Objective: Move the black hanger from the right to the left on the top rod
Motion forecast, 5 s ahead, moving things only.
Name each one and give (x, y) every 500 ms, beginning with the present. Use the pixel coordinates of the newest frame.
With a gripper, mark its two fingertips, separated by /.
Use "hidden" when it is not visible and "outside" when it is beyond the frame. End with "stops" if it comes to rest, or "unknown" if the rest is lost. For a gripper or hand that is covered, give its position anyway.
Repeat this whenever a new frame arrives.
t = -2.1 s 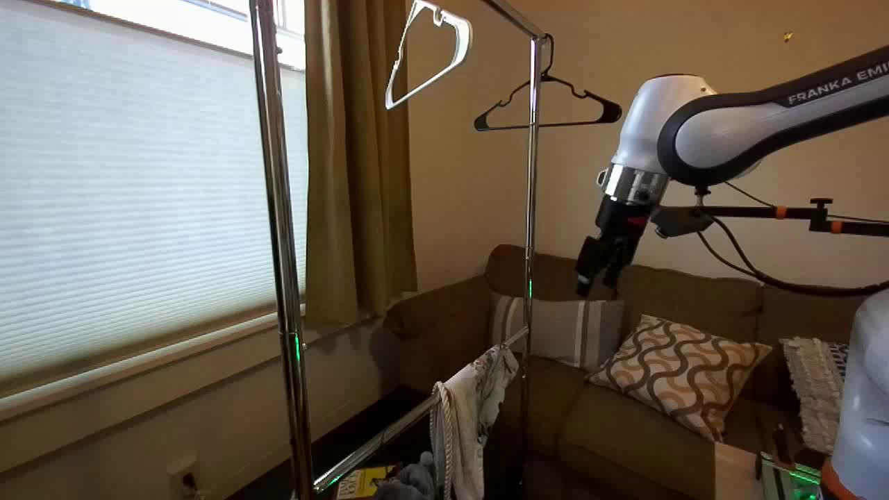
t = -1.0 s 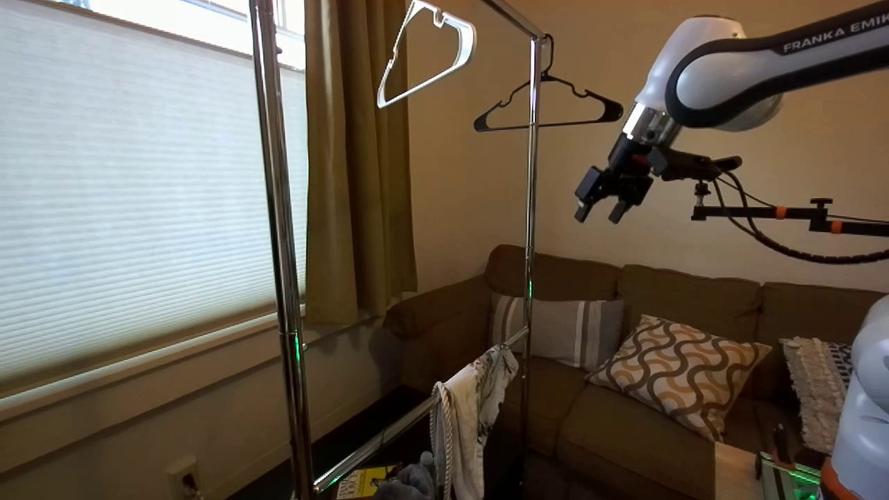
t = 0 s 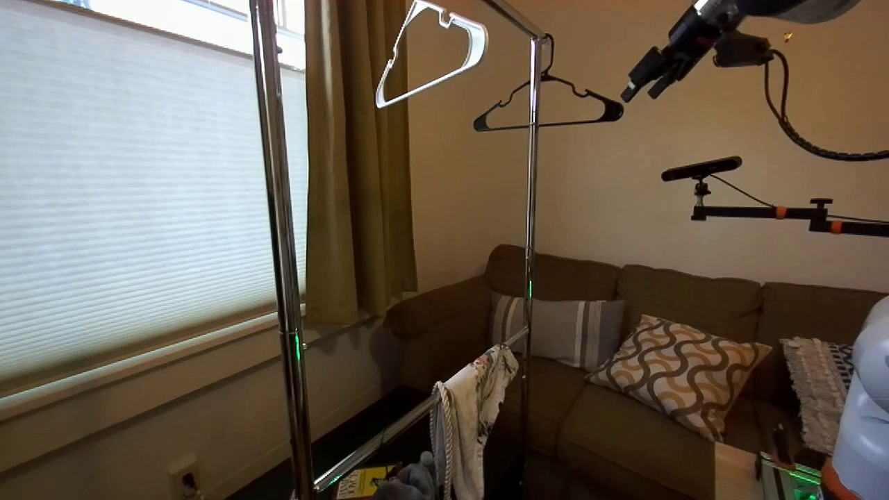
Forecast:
black hanger: (547, 99) (547, 99) (547, 99) (545, 99) (547, 99) (546, 99) (565, 82) (589, 62) (614, 104) (639, 173) (653, 190)
gripper: (649, 97)/(624, 101) (671, 77)/(651, 81) (642, 79)/(625, 86) (626, 98)/(618, 95) (608, 107)/(601, 103) (602, 122)/(597, 122) (598, 120)/(597, 120) (631, 81)/(630, 81) (662, 114)/(661, 113) (711, 157)/(711, 157) (733, 163)/(734, 163)

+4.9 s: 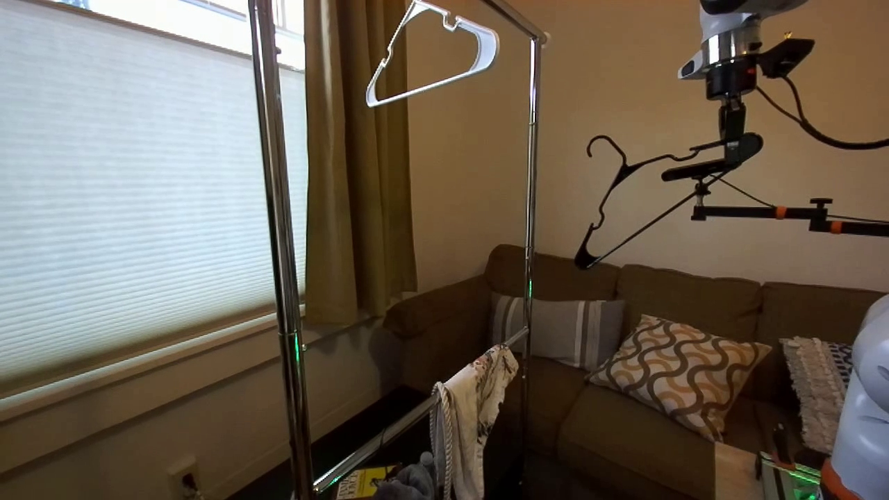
black hanger: (654, 189) (641, 194) (611, 187) (611, 177) (596, 168) (573, 135) (564, 130) (555, 126) (545, 110) (526, 66) (483, 37)
gripper: (734, 163)/(734, 163) (721, 161)/(722, 160) (691, 147)/(693, 147) (686, 141)/(688, 141) (670, 120)/(674, 120) (665, 79)/(668, 79) (653, 79)/(656, 79) (653, 78)/(656, 79) (659, 76)/(661, 76) (662, 31)/(665, 31) outside

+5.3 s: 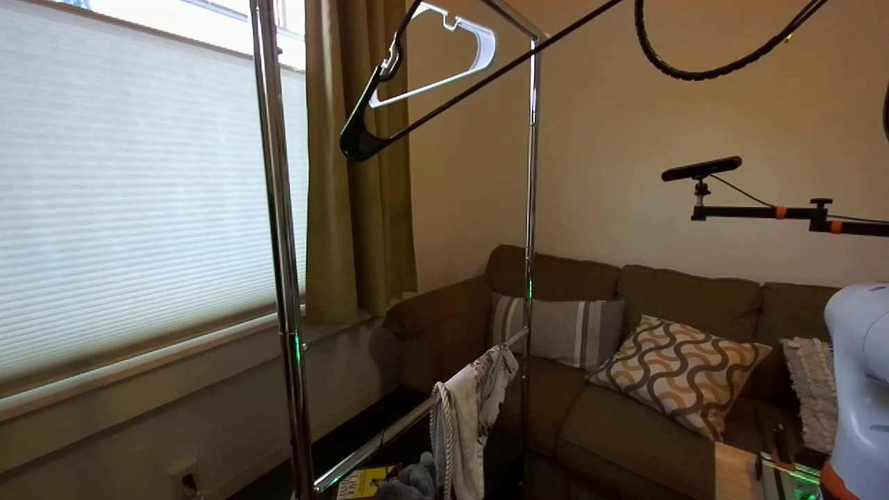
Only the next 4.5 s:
black hanger: (460, 21) (445, 12) (418, 8) (393, 6) (365, 6) (331, 6) (284, 2) (308, 4) (326, 9) (300, 17)

